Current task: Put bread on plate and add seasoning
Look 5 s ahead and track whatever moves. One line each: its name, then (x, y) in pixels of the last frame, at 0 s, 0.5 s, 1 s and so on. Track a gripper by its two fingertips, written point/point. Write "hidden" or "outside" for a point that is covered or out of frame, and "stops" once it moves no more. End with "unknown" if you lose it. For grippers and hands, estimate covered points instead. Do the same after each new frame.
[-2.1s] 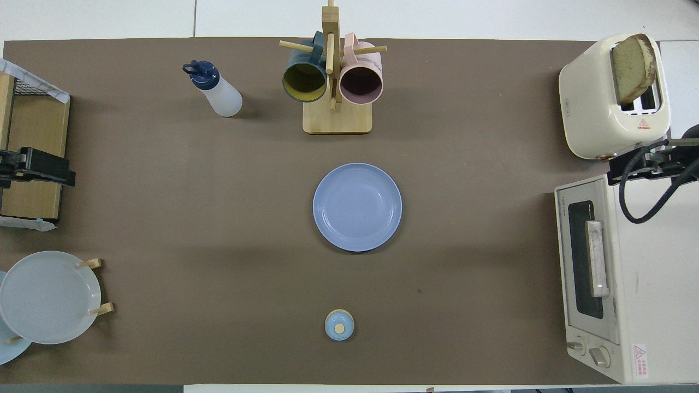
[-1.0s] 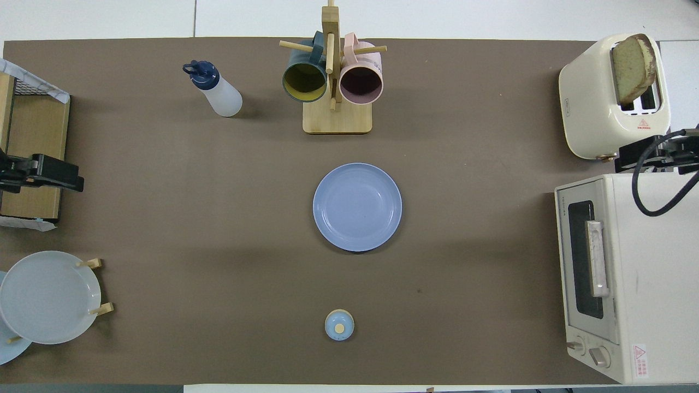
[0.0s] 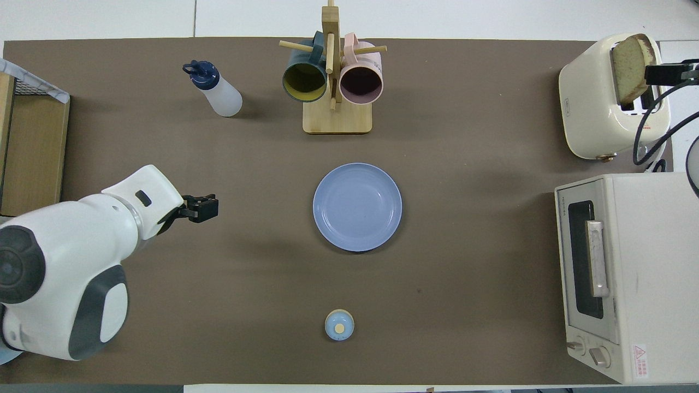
slice of bread: (632, 69) (632, 69) (636, 73) (648, 88) (596, 95) (466, 111) (368, 175) (348, 204) (350, 202) (357, 206) (362, 207)
robot's left gripper: (209, 196)/(163, 190) (241, 178)/(201, 173) (252, 168)/(214, 164) (246, 161)/(209, 160) (249, 129)/(210, 130) (240, 109)/(201, 110) (238, 97)/(199, 99) (234, 91)/(194, 93) (237, 89)/(198, 91) stops
robot's right gripper: outside/(651, 69) (681, 66)/(629, 67) (659, 68)/(640, 68) (683, 76)/(678, 76) (617, 83)/(612, 82) (476, 108)/(472, 107) (380, 174)/(376, 174) (354, 208)/(351, 208) (360, 209)/(356, 209) (373, 212)/(370, 211) (388, 213)/(377, 212)

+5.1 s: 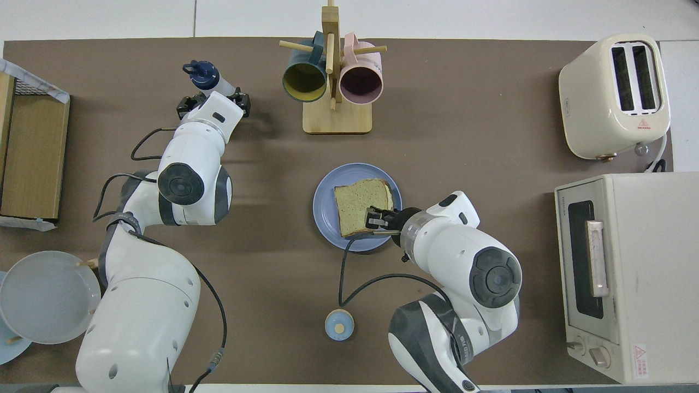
seasoning bottle with blue cap: (216, 92) (214, 87) (211, 111) (223, 167) (245, 222) (258, 240) stops
robot's left gripper: (238, 88)/(204, 90) (231, 84)/(209, 86) (229, 104)/(208, 99) (226, 187)/(211, 169) (244, 248)/(239, 223) (250, 259)/(248, 234) stops
robot's right gripper: (392, 213)/(373, 211) (410, 199)/(370, 192) (416, 186)/(376, 178) (425, 174)/(377, 164) (423, 183)/(375, 164) (377, 205)/(340, 191) (317, 222)/(292, 212) (299, 224)/(280, 217) (295, 226)/(281, 221) (295, 226)/(283, 222) (294, 226)/(287, 223)

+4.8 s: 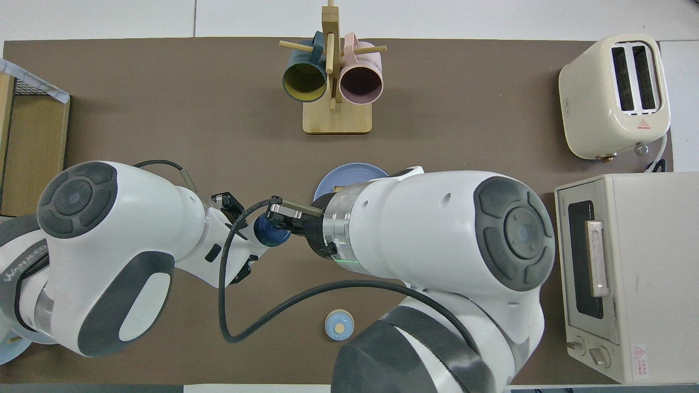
seasoning bottle with blue cap: (257, 239) (257, 239) (257, 237) (259, 237) (259, 226) (282, 215) (288, 213) (285, 210) (286, 209) (289, 205) (297, 207)
robot's left gripper: (252, 255)/(249, 230) (251, 255)/(248, 230) (252, 253)/(249, 228) (252, 254)/(249, 229) (245, 245)/(241, 220) (270, 228)/(267, 205) (279, 222)/(277, 199) (271, 218)/(271, 195) (265, 218)/(266, 195) (267, 207)/(270, 183) (279, 212)/(286, 190)
robot's right gripper: (296, 226)/(284, 222) (292, 225)/(290, 224) (298, 210)/(296, 209) (323, 203)/(303, 190) (499, 158)/(449, 147) (643, 161)/(582, 159) (673, 170)/(612, 170) (676, 177)/(615, 178) stops

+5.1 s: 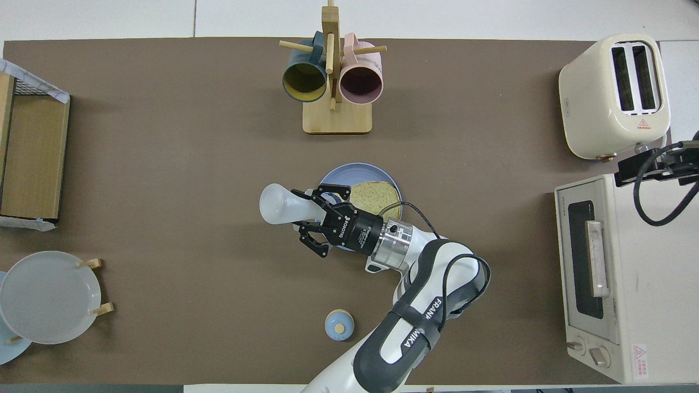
seasoning bottle with blue cap: (298, 207) (291, 181) (283, 169) (285, 168) (281, 164) (297, 185) (256, 170) (240, 114) (226, 103) (215, 96) (218, 97)
robot's left gripper: (282, 213)/(289, 191) (263, 171)/(272, 150) (282, 183)/(293, 162) (284, 185)/(294, 164) (261, 165)/(270, 144) (285, 192)/(294, 172) (244, 177)/(244, 152) (222, 150)/(205, 129) (232, 113)/(209, 105) (234, 98)/(213, 95) (233, 93)/(213, 90)

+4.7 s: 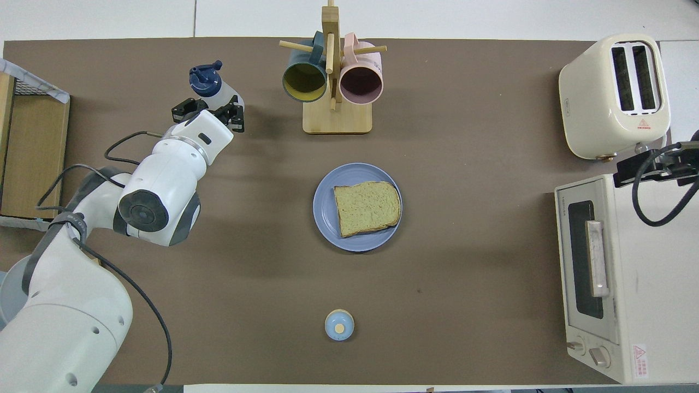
robot's left gripper: (233, 96)/(212, 93) (232, 91)/(212, 88) (234, 96)/(208, 92) (233, 102)/(195, 98) (253, 139)/(213, 133) (260, 146)/(214, 139) (216, 147)/(163, 141) (122, 163)/(66, 153) (94, 177)/(36, 168) (67, 182)/(5, 175) (64, 179)/(1, 172)

